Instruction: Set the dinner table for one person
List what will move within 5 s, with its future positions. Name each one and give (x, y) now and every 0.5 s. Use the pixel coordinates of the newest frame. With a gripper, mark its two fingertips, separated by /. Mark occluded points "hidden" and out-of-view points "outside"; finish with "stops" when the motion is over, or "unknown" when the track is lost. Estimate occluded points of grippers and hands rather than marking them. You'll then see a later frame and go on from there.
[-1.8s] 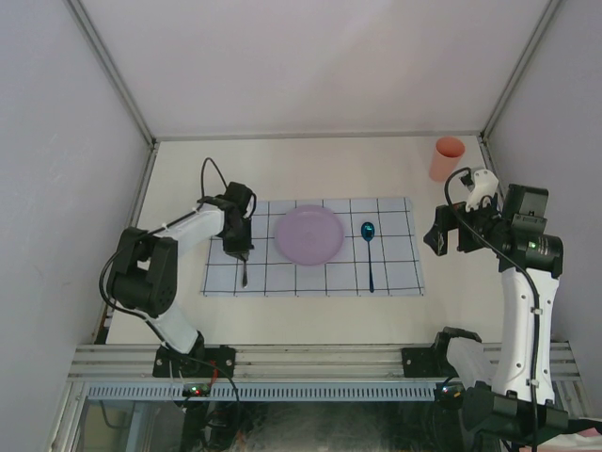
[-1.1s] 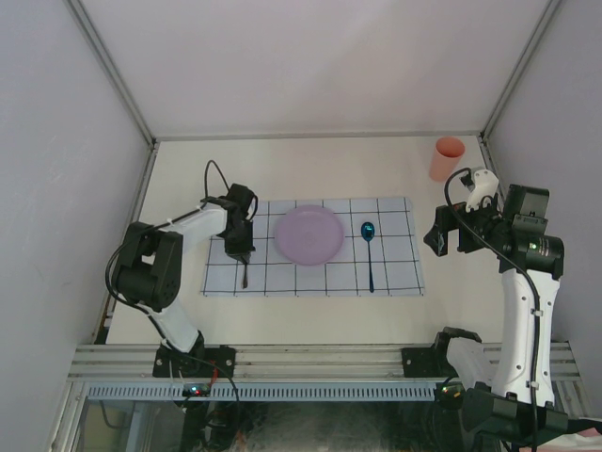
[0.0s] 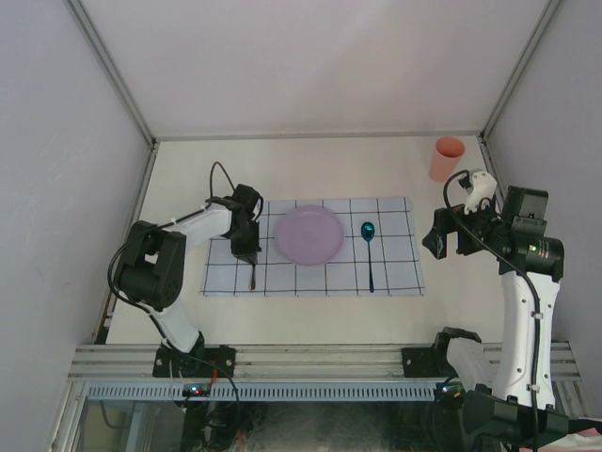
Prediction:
robot's left gripper: (255, 262)/(256, 262) (254, 262)/(255, 262) (253, 262)/(254, 262) (252, 262)/(253, 262) (241, 262)/(265, 259) (219, 230)/(248, 232) (181, 197)/(212, 202) (169, 188)/(201, 194) (166, 187)/(198, 194) (161, 193)/(193, 200) (160, 195)/(192, 204)
robot's right gripper: (424, 241)/(457, 230) (424, 241)/(457, 230) (423, 241)/(456, 230) (422, 240)/(455, 229) (422, 240)/(454, 229) (418, 235)/(451, 222) (419, 177)/(452, 163) (436, 153)/(466, 137) (432, 164)/(456, 145) (421, 170)/(444, 152) (424, 174)/(438, 163)

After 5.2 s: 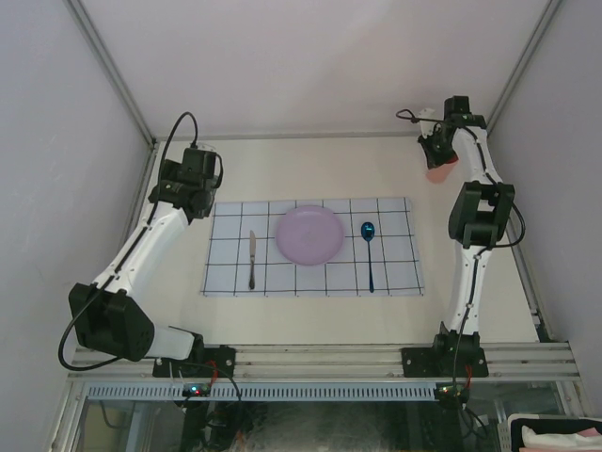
salmon pink cup: (445, 159) (440, 151) (376, 180) (371, 186) (375, 189) (375, 192) (373, 194) stops
robot's left gripper: (161, 196)/(192, 205) (162, 197)/(192, 206) (163, 199)/(194, 208) (159, 206)/(190, 214) (159, 206)/(190, 214) (158, 207)/(190, 215) (158, 207)/(189, 215) (156, 208)/(188, 216) (155, 210)/(187, 218) (154, 207)/(185, 215) (136, 178)/(174, 184)
robot's right gripper: (432, 167)/(433, 167) (423, 157)/(424, 156) (363, 185)/(364, 184) (360, 191)/(361, 191) (365, 195)/(366, 194) (365, 197)/(366, 197) (361, 199)/(362, 198) (353, 207)/(359, 201) (350, 203)/(360, 194) (357, 163)/(374, 148) (393, 132)/(427, 114)

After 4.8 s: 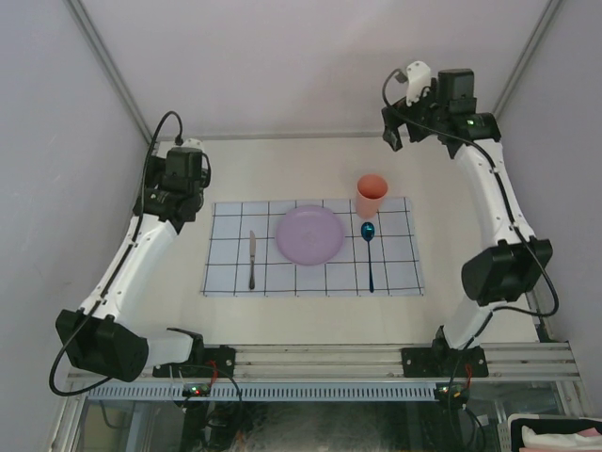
robot's left gripper: (146, 190)/(179, 196) (117, 152)/(161, 151) (115, 185)/(159, 173) (135, 225)/(173, 212) (148, 250)/(182, 236) (163, 262)/(197, 254) (159, 262)/(192, 251) (157, 264)/(190, 252) stops
robot's right gripper: (383, 137)/(412, 118) (423, 125)/(469, 120) (435, 178)/(480, 177) (441, 226)/(477, 235) (436, 246)/(471, 252) (427, 251)/(461, 251) (419, 255)/(452, 250) stops

